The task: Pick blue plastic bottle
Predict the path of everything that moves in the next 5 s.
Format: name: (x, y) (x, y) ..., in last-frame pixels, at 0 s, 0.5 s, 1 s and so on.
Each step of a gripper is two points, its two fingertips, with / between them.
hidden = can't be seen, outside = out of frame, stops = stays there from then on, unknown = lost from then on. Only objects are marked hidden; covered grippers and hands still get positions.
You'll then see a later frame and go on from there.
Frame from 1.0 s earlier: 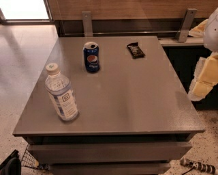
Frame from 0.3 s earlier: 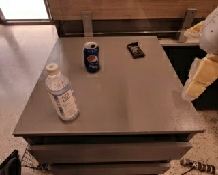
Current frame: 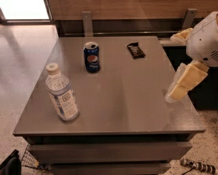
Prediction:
robot gripper: (168, 100)/(171, 38) (148, 105)/(154, 48) (136, 109)/(145, 55) (132, 109)/(140, 56) (128, 110)/(137, 57) (113, 112)/(120, 60) (98, 115)/(104, 63) (85, 117)/(89, 65) (75, 118)/(78, 66) (65, 116)/(67, 71) (57, 108)/(62, 77)

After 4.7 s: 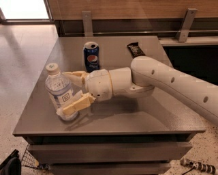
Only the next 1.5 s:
clear blue plastic water bottle: (62, 94) (61, 92) (60, 92) (59, 87)
robot gripper: (59, 112)/(63, 74) (57, 106)/(62, 78) (55, 105)/(61, 80) (54, 101)/(60, 76)

